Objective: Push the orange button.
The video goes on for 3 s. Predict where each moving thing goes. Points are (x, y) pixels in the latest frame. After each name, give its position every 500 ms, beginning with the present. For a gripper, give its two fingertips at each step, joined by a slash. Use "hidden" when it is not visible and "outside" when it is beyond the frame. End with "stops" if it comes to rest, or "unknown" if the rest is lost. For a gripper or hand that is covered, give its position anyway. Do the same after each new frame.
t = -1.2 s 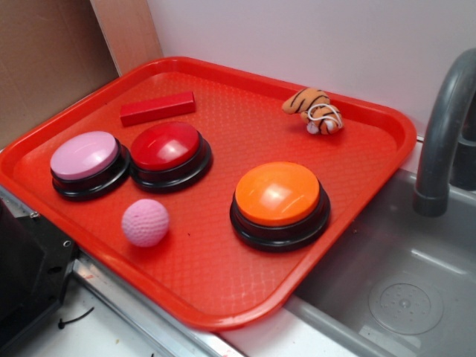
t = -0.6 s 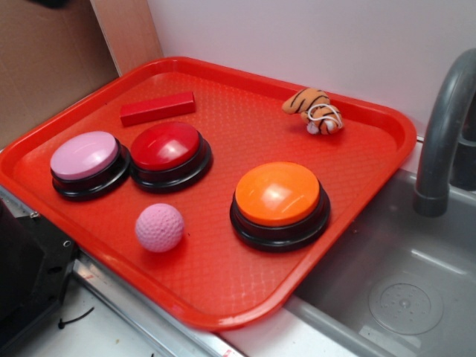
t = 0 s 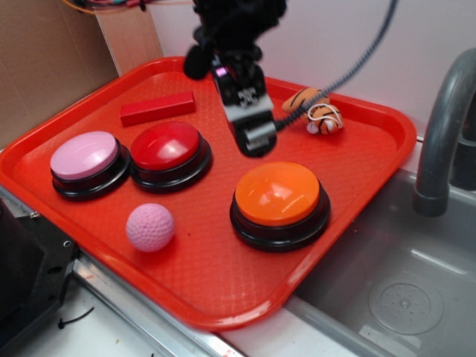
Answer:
pink golf ball: (150, 227) (139, 230) stops
robot's right gripper: (239, 94)/(260, 134) (267, 156)/(282, 196) (275, 167)/(289, 208) (274, 166)/(288, 207) (258, 153)/(271, 194) (248, 130)/(263, 171) (236, 122)/(250, 162)

